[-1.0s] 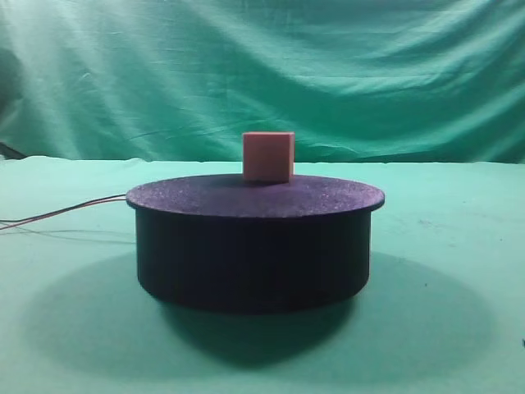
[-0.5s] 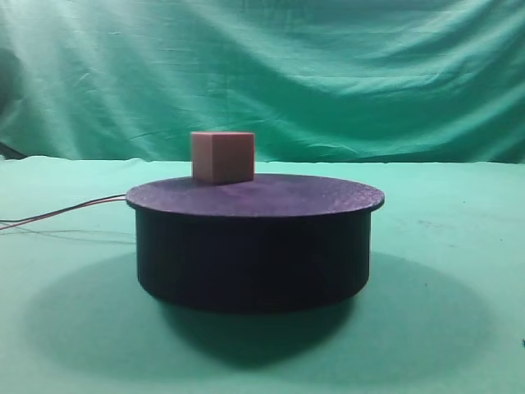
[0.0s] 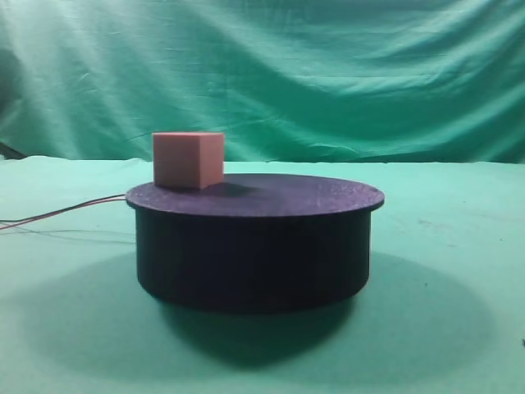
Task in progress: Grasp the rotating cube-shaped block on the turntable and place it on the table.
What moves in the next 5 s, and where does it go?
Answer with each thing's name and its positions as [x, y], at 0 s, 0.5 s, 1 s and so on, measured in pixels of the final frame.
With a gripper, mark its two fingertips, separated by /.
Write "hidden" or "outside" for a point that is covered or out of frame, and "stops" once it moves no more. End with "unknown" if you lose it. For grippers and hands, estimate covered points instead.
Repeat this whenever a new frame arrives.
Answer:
pink cube block: [189, 160] [184, 165] [209, 170] [264, 172] [315, 169] [336, 162] [340, 137] [435, 48] [506, 216] [506, 238] [506, 238]
black robot gripper: outside outside outside outside [340, 28]/[418, 60] [287, 111]/[374, 132] [328, 155]/[377, 155] [423, 67]/[468, 67] [503, 189]/[523, 189] [499, 76]/[523, 86] outside

